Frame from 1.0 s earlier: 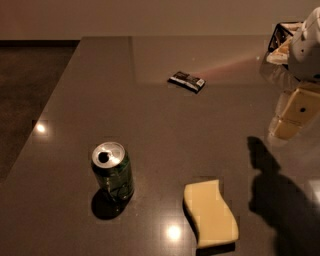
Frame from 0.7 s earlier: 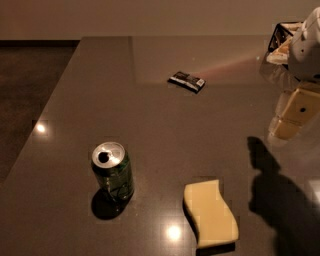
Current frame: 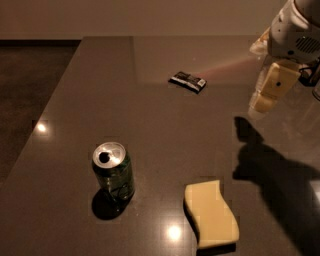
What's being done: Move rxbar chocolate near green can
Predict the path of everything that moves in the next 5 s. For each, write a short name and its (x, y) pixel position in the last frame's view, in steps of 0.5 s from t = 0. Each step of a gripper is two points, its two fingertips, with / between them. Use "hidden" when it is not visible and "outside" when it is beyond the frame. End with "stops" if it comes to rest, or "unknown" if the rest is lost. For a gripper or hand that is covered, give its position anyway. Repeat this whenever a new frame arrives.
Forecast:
black rxbar chocolate bar: (186, 82) (186, 82) (186, 82) (186, 82) (186, 82) (186, 82) (186, 82) (188, 80) (189, 79) (182, 87) (169, 100)
robot gripper: (254, 116)/(251, 50) (226, 102)/(233, 49) (203, 94)/(218, 52) (187, 91)/(204, 56) (178, 91)/(197, 62) (178, 92)/(194, 69) (185, 90)/(191, 77) (189, 86)/(191, 78) (191, 82)/(192, 75) (185, 85)/(186, 79) (174, 95)/(174, 89)

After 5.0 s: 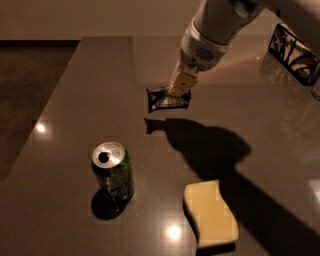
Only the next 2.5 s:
black rxbar chocolate bar: (169, 100) (151, 119) (135, 138) (131, 147) (130, 151) (130, 152)
robot gripper: (174, 95)/(174, 89) (158, 114)/(157, 107) (142, 133)/(141, 126) (137, 142)/(136, 135) (137, 146)/(136, 139) (137, 149)/(135, 140)

